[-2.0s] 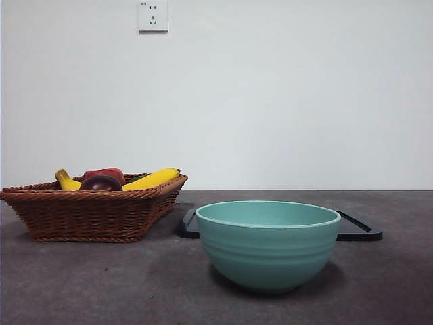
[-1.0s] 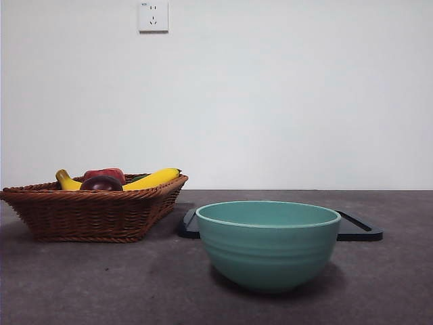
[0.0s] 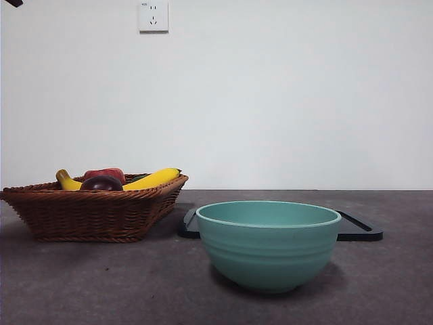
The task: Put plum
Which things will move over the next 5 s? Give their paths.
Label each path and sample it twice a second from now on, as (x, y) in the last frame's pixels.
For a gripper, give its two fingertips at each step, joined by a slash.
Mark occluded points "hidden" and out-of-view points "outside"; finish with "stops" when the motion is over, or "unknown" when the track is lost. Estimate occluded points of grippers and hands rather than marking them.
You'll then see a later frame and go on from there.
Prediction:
dark purple plum: (101, 196) (101, 196) (101, 196) (101, 196) (101, 196) (103, 196) (115, 144) (206, 86) (255, 192) (264, 226) (267, 234)
left gripper: (20, 5)/(58, 0) (36, 6)/(80, 2) (51, 96)/(104, 77) (70, 166)/(121, 160) (79, 195)/(126, 193) (84, 197)/(124, 196) (95, 146)/(130, 139) (181, 97)/(220, 69) (227, 194)/(272, 186) (234, 226)/(285, 227) (227, 182)/(279, 176)

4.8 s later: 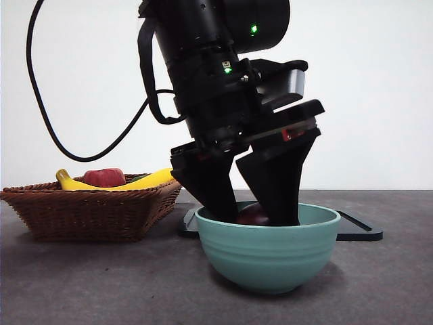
dark purple plum: (267, 234) (268, 234) (268, 234) (268, 234) (268, 234) (268, 234) (268, 234) (269, 221) (272, 153) (268, 191) (269, 199)
teal ribbed bowl: (269, 246) (269, 246) (269, 246) (269, 246) (269, 246) (269, 246) (269, 246) (269, 233) (271, 160) (266, 197) (267, 205)
left gripper: (234, 234)/(290, 236) (216, 118)/(263, 101) (85, 14)/(124, 4) (35, 71)/(63, 2) stops
right gripper: outside outside outside outside (376, 60)/(421, 108) (321, 154)/(367, 178) (305, 218)/(327, 225) (305, 212)/(318, 215) (304, 148)/(314, 151) (295, 184)/(303, 186) (290, 194)/(308, 199)

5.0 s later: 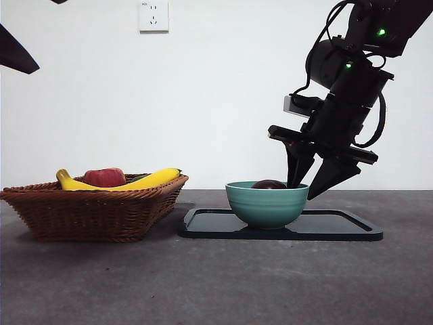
left gripper: (35, 71)/(64, 1) (35, 71)/(64, 1) (37, 70)/(65, 1) (45, 65)/(70, 0) (50, 65)/(76, 1) (115, 65)/(148, 14) (183, 66)/(223, 29) (233, 123)/(273, 105) (249, 170)/(290, 163) (249, 184)/(291, 181) (249, 194)/(290, 194)
right gripper: (290, 194)/(309, 199) (321, 69)/(343, 76) (367, 16)/(390, 34) (402, 26)/(423, 47) (401, 24)/(422, 47) (401, 24)/(422, 47) (401, 24)/(422, 47) (405, 27)/(428, 50) stops

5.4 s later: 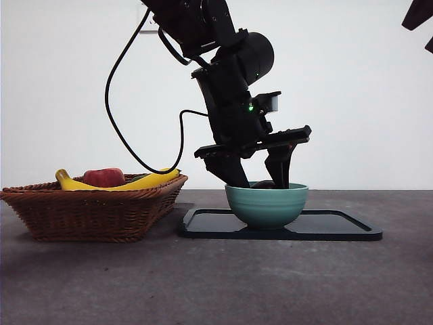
dark purple plum: (268, 199) (262, 153) (190, 14) (120, 34) (92, 140) (101, 185) (106, 197) stops
left gripper: (252, 196)/(286, 195) (245, 150)/(277, 147) (170, 13)/(202, 2) (97, 29)/(134, 28) (70, 136)/(110, 134) (81, 181)/(119, 178) (83, 191)/(125, 189) (80, 147)/(125, 134) (61, 77)/(99, 42) (39, 53)/(69, 0) (37, 53)/(68, 0)
right gripper: (405, 28)/(428, 51) (405, 28)/(428, 51) (405, 28)/(428, 51) (405, 28)/(428, 51) (405, 28)/(428, 51) (405, 27)/(428, 50) (403, 27)/(426, 49) (405, 29)/(428, 51) (405, 29)/(428, 51) (405, 29)/(428, 51) (373, 56)/(402, 76)

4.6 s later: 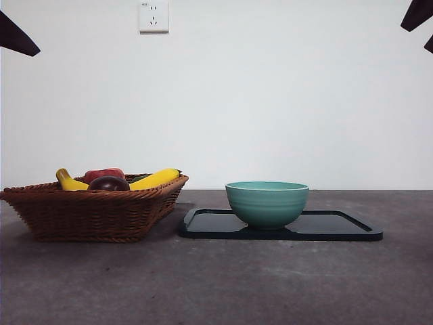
teal ribbed bowl: (267, 205) (267, 205) (267, 205) (267, 205) (267, 203) (267, 180) (277, 69) (276, 134) (272, 230) (270, 247) (269, 247)
right gripper: (405, 29)/(428, 51) (368, 60)/(398, 80) (326, 108)/(356, 122) (299, 165)/(325, 173) (295, 186)/(311, 191) (296, 170)/(303, 172) (313, 59)/(323, 64) (311, 113)/(323, 118) (308, 206)/(321, 208) (299, 181)/(322, 186) (330, 98)/(357, 115)

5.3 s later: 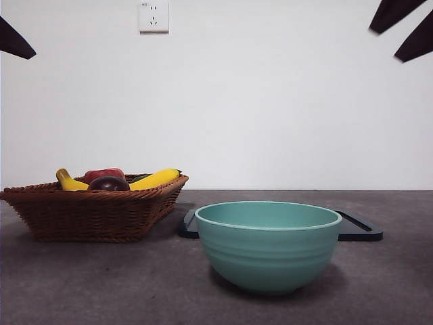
left gripper: (33, 57)/(64, 0) (33, 57)/(64, 0) (37, 49)/(60, 7) (44, 35)/(54, 19) (46, 30)/(52, 23) (46, 26)/(52, 19) (45, 20)/(51, 13) outside outside outside outside
right gripper: (373, 32)/(399, 60) (396, 16)/(419, 51) (399, 20)/(416, 47) (402, 28)/(412, 41) (403, 30)/(411, 39) stops

